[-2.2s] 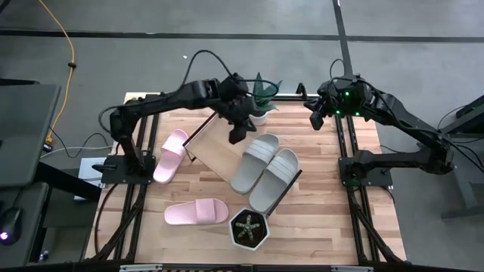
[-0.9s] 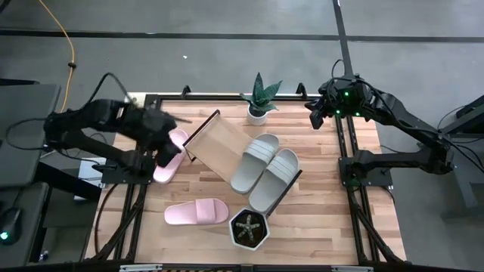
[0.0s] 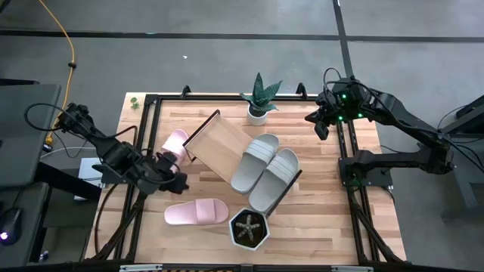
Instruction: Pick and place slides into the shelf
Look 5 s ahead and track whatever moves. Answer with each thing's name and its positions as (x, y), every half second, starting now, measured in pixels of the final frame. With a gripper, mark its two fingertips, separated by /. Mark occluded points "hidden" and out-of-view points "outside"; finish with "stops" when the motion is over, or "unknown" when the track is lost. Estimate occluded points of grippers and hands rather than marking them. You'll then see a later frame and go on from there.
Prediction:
pink slide sandal: (197, 212) (197, 212) (197, 212) (197, 212) (197, 212) (197, 212) (197, 212) (197, 212) (194, 212) (188, 215) (181, 203)
robot's left gripper: (188, 188)/(188, 188) (173, 165)/(173, 165) (179, 176)/(179, 176) (189, 199)/(198, 199) (194, 211)/(203, 211) (196, 214)/(206, 215) (200, 217)/(209, 217) (202, 216)/(210, 217) (206, 216)/(207, 216) (200, 218)/(200, 218) (192, 208)/(192, 208)

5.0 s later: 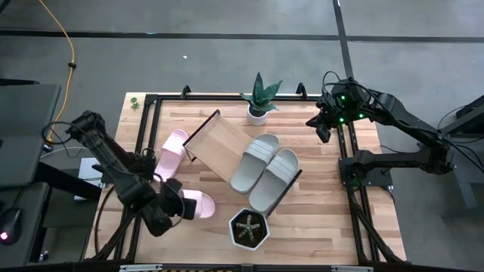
pink slide sandal: (181, 203) (180, 187) (178, 168) (190, 157) (202, 148) (208, 145) (213, 143) (220, 143) (224, 144) stops
robot's left gripper: (192, 208)/(192, 208) (187, 196)/(187, 196) (185, 178)/(185, 178) (198, 169)/(198, 169) (203, 162)/(203, 162) (205, 152)/(205, 152) (208, 153)/(208, 153) (211, 157)/(211, 157) (215, 160)/(215, 160) stops
robot's right gripper: (306, 125)/(306, 125) (305, 123)/(305, 123) (303, 125)/(303, 125) (294, 120)/(294, 120) (278, 121)/(277, 120) (276, 119)/(276, 117) stops

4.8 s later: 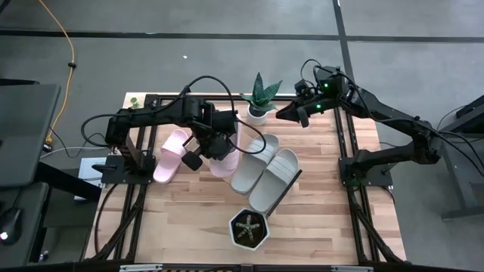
robot's left gripper: (215, 159)/(215, 159) (215, 157)/(215, 157) (215, 162)/(215, 162) (214, 160)/(214, 160) (214, 156)/(214, 156) (215, 153)/(213, 155) (218, 155)/(215, 158) (220, 152)/(216, 156) (223, 150)/(218, 155) (228, 147)/(223, 152) (225, 130)/(222, 137)

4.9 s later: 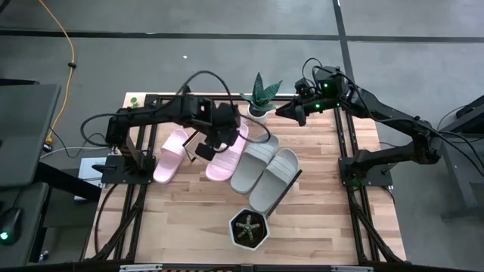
robot's left gripper: (227, 133)/(223, 140) (219, 128)/(219, 129) (215, 127)/(215, 128) (205, 113)/(205, 113) (207, 107)/(207, 107) (210, 115)/(210, 115) (210, 112)/(210, 112) (217, 116)/(217, 116) (218, 123)/(218, 123) (221, 122)/(221, 122) (226, 128)/(226, 128)

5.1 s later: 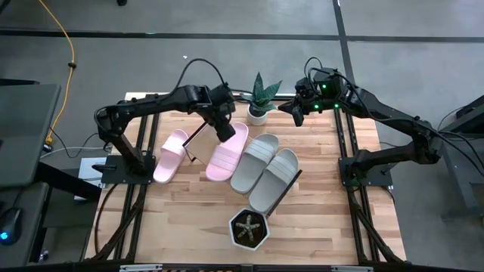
robot's left gripper: (227, 128)/(227, 128) (233, 132)/(233, 132) (232, 127)/(232, 127) (217, 136)/(217, 136) (216, 141)/(216, 141) (214, 148)/(214, 148) (217, 148)/(217, 148) (219, 148)/(219, 148) (217, 143)/(217, 143) (207, 120)/(207, 120) (179, 109)/(179, 109)

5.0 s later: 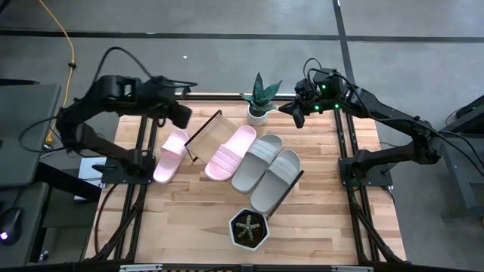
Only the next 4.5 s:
robot's left gripper: (181, 108)/(181, 108) (172, 122)/(172, 122) (172, 134)/(172, 134) (174, 141)/(174, 141) (177, 146)/(177, 146) (170, 164)/(170, 164) (171, 164)/(171, 166) (168, 159)/(169, 169) (170, 165)/(171, 173) (175, 159)/(177, 166)

